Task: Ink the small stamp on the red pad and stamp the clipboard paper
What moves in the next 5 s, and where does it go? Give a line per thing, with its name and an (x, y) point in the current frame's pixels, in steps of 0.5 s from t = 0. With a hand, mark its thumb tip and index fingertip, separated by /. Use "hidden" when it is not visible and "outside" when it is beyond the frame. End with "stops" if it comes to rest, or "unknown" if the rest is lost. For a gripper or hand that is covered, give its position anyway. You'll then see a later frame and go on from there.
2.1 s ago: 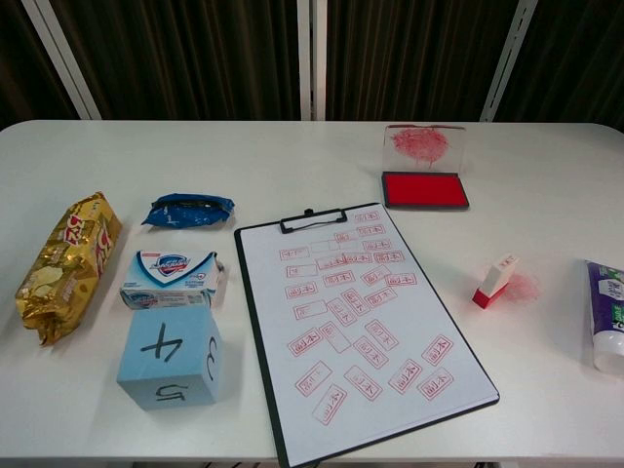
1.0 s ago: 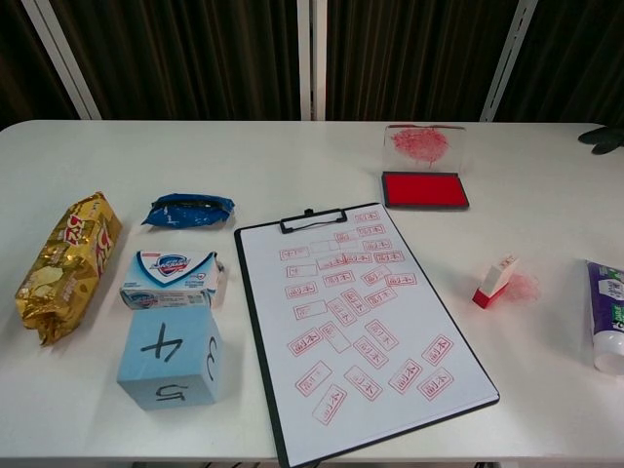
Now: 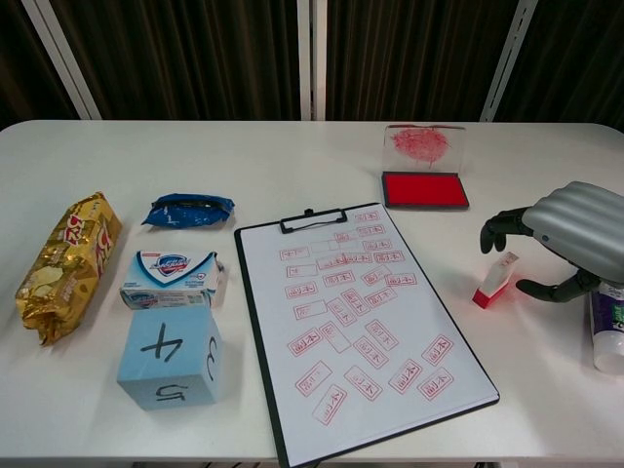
small white and red stamp: (495, 281) (495, 281) (494, 279) (493, 249) (482, 206) (460, 172) (448, 167) (439, 172) stops
grey five-fingered robot hand: (518, 285)/(500, 249) (509, 288)/(498, 258) (501, 287)/(497, 261) (499, 256)/(500, 233) (487, 212)/(491, 190) (462, 175)/(470, 155) (448, 169)/(457, 149) (439, 174)/(448, 155) (438, 179)/(447, 158) stops

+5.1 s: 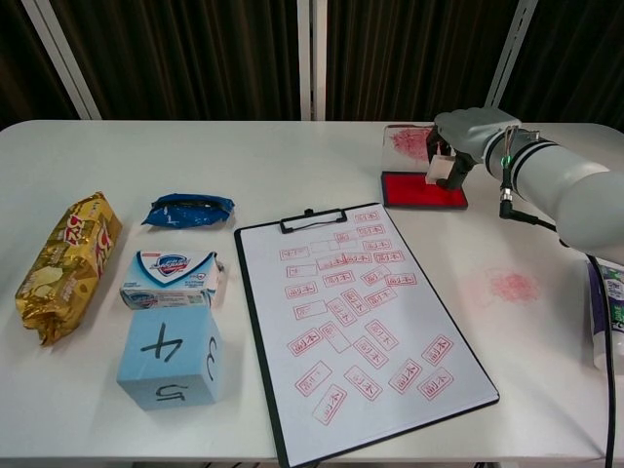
small white and red stamp: (438, 175) (418, 150) (362, 177) (305, 204) (276, 220) (275, 227) (274, 229) (272, 229) (272, 228) (267, 200) (332, 175)
grey five-fingered robot hand: (437, 182)/(446, 158) (416, 158)/(425, 131) (361, 186)/(367, 156) (306, 213)/(310, 185) (278, 227)/(280, 202) (276, 234)/(278, 210) (275, 236)/(277, 212) (273, 236)/(275, 212) (273, 236)/(275, 212) (267, 209)/(272, 181) (332, 185)/(338, 155)

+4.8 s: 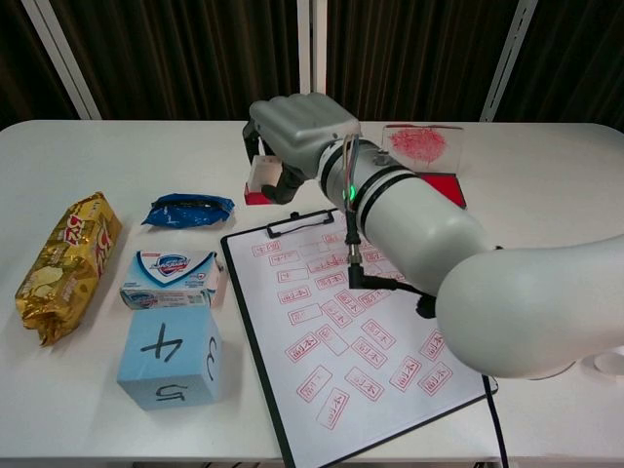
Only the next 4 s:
small white and red stamp: (263, 179) (435, 170) (509, 246) (504, 262) (506, 268) stops
grey five-fingered robot hand: (263, 189)/(269, 159) (435, 179)/(442, 149) (510, 254)/(512, 227) (506, 270)/(508, 244) (507, 276)/(509, 249) (508, 276)/(508, 248) (511, 274)/(506, 247) (532, 279)/(515, 243) (560, 289)/(527, 232)

